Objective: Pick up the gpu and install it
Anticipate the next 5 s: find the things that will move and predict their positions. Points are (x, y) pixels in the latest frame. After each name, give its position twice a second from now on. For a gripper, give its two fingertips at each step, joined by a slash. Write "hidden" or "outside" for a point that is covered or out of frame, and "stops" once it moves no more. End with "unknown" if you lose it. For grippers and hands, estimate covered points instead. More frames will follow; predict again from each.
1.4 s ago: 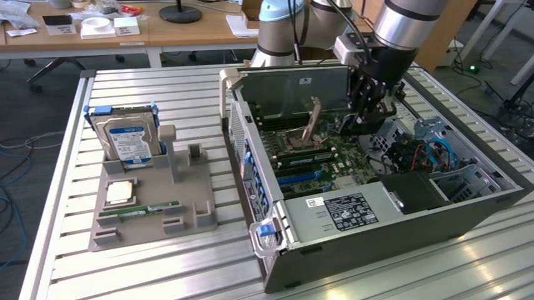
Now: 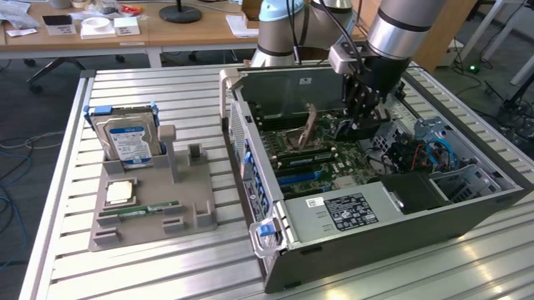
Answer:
graphics card with metal bracket: (338, 131) (337, 133) (336, 136) (335, 138) (334, 141) (333, 142) (331, 146) (324, 149) (318, 152) stops
gripper: (346, 127)/(349, 133) (345, 128)/(348, 134) (343, 131)/(347, 137) (342, 134)/(345, 140) (341, 135)/(344, 141) (341, 138)/(344, 144) (338, 141)/(341, 147) (335, 142)/(339, 149) (326, 145)/(329, 152) stops

